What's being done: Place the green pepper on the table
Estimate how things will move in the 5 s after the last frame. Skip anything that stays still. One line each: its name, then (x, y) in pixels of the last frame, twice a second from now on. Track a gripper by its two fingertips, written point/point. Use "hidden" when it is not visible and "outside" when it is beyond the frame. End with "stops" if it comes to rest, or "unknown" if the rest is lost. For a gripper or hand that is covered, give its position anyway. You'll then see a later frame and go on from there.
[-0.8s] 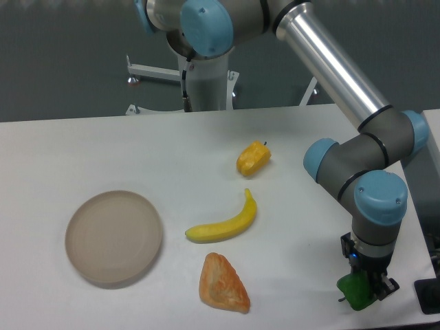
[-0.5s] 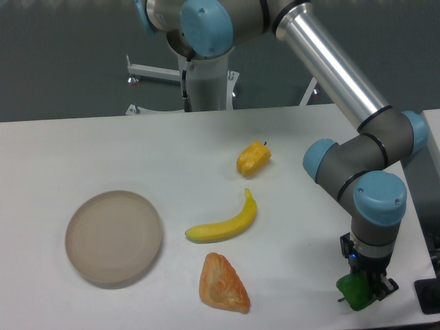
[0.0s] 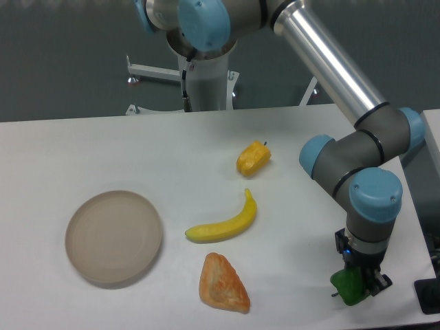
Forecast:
green pepper: (350, 286) (329, 258) (313, 221) (313, 209) (314, 199) (314, 198) (311, 198) (306, 198) stops
gripper: (366, 289)/(352, 271) (344, 260)/(331, 243) (323, 221)/(311, 206) (324, 204)/(313, 189) (325, 201)/(314, 186) (325, 200)/(314, 185) (321, 200)/(310, 186) (316, 200)/(305, 186) (314, 201)/(304, 187) (314, 201)/(304, 187) (322, 206)/(302, 178)

